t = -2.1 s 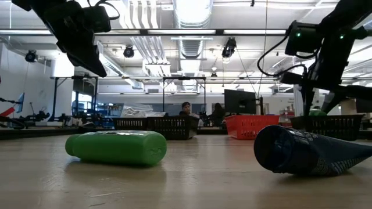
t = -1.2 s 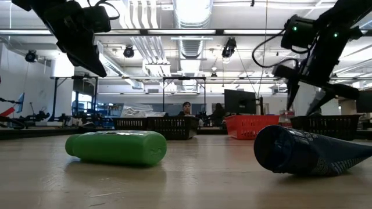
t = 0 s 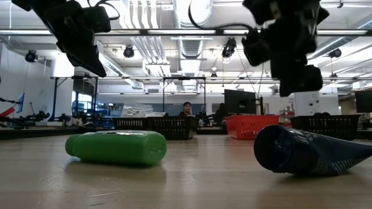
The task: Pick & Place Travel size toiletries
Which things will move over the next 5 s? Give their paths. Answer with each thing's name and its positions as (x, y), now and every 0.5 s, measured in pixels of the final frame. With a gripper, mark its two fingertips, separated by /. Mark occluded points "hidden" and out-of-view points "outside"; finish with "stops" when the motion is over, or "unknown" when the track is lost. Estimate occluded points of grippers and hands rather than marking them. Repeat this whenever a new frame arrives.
robot's right gripper: (276, 80)/(284, 96) outside/(359, 63) outside outside outside outside outside/(368, 106) outside outside outside outside

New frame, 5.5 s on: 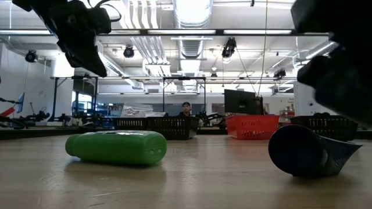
slim dark toiletry tube: (349, 100) (297, 85) (245, 70) (224, 65) (224, 65) (224, 65) (223, 65) (223, 65) (221, 67) (209, 78) (196, 88)
robot's left gripper: (105, 76)/(104, 72) (138, 44)/(137, 40) (169, 42)/(167, 41) (193, 46)/(187, 47) (199, 50)/(191, 49) (208, 51)/(201, 50) (209, 55)/(202, 53) (210, 54)/(205, 53) (209, 54)/(206, 53) (202, 64)/(198, 64) (181, 69)/(182, 71)
robot's right gripper: outside (257, 76)/(257, 78) (226, 70)/(227, 71) (226, 69)/(226, 70) (225, 69)/(226, 70) (225, 68)/(225, 70) (225, 69)/(226, 70) (225, 69)/(226, 70) (225, 69)/(225, 71) (224, 66)/(225, 70) (231, 54)/(234, 60)

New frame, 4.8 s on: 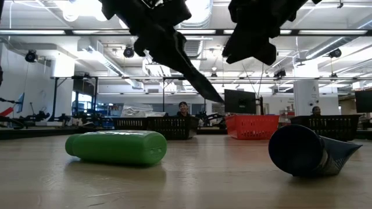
slim dark toiletry tube: (202, 85) (187, 94) (173, 103) (170, 110) hidden hidden hidden hidden hidden hidden hidden
robot's left gripper: (193, 72)/(191, 73) (164, 71)/(169, 72) (155, 92)/(161, 93) (160, 100)/(166, 102) (163, 107)/(171, 108) (169, 84)/(175, 81) (145, 82)/(148, 77) (132, 78)/(132, 73) (110, 91)/(108, 85) (142, 59)/(144, 44) (132, 62)/(132, 41)
robot's right gripper: (225, 56)/(227, 63) (238, 55)/(241, 58) (238, 61)/(240, 63) (237, 67)/(241, 69) (236, 66)/(241, 70) (243, 65)/(246, 72) (241, 67)/(245, 72) (276, 69)/(281, 78) (297, 76)/(296, 81) (356, 106)/(351, 110) (351, 90)/(311, 101)

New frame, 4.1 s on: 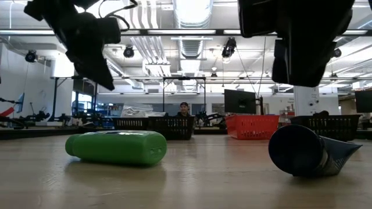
dark blue tube with patterned print: (310, 152) (310, 152) (310, 152) (310, 152) (310, 152) (307, 151) (274, 105) (237, 53) (215, 25) (219, 32) (222, 37)
robot's left gripper: (111, 88)/(111, 81) (143, 59)/(145, 43) (129, 62)/(129, 41) (133, 71)/(133, 48) (135, 75)/(134, 52) (135, 75)/(134, 52) (144, 65)/(143, 40) (172, 11)/outside (180, 15)/(177, 11) (185, 19)/(184, 17) (185, 20)/(185, 15)
robot's right gripper: (295, 80)/(294, 84) (350, 96)/(340, 101) (354, 102)/(307, 112) (367, 136)/(292, 142) outside/(290, 179) (350, 181)/(300, 177) (289, 108)/(283, 110) (239, 56)/(236, 59) (214, 30)/(213, 33) (217, 35)/(216, 38) (224, 46)/(222, 49)

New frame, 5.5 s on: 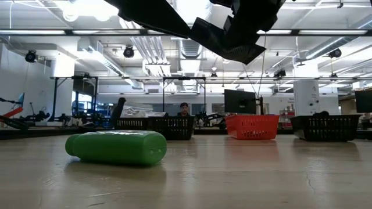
dark blue tube with patterned print: (226, 43) (228, 42) (229, 52) (224, 45) (222, 44) (221, 43) (222, 46) (221, 45) (220, 46) (219, 47) (220, 49)
robot's left gripper: (188, 36)/(189, 33) (193, 36)/(193, 29) (190, 41)/(190, 36) (194, 39)/(196, 32) (196, 49)/(198, 44) stops
robot's right gripper: (224, 47)/(223, 50) (225, 50)/(224, 52) (230, 60)/(228, 63) (220, 47)/(218, 51) (218, 46)/(216, 50) (218, 47)/(217, 50) (217, 48)/(216, 51) (217, 51)/(216, 53) (216, 49)/(214, 53) (216, 49)/(214, 54) (216, 52)/(215, 53)

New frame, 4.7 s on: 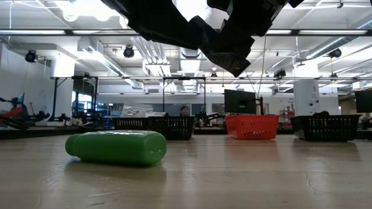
dark blue tube with patterned print: (219, 47) (221, 50) (221, 51) (220, 51) (220, 52) (216, 56) (191, 65) (171, 80) (169, 100) hidden hidden
robot's left gripper: (196, 47)/(199, 42) (198, 45)/(202, 40) (201, 44)/(204, 37) (202, 46)/(206, 39) (203, 47)/(205, 41) (198, 54)/(200, 50) (175, 65)/(177, 64) (159, 62)/(166, 64) (160, 93)/(167, 94) (162, 108)/(172, 109) (164, 90)/(174, 85)
robot's right gripper: (216, 51)/(215, 53) (217, 54)/(216, 55) (217, 55)/(217, 56) (217, 55)/(216, 56) (218, 58)/(217, 59) (220, 52)/(216, 62) (227, 22)/(221, 41) (236, 17)/(235, 28) (239, 23)/(238, 33) (246, 40)/(245, 46) (246, 39)/(244, 47)

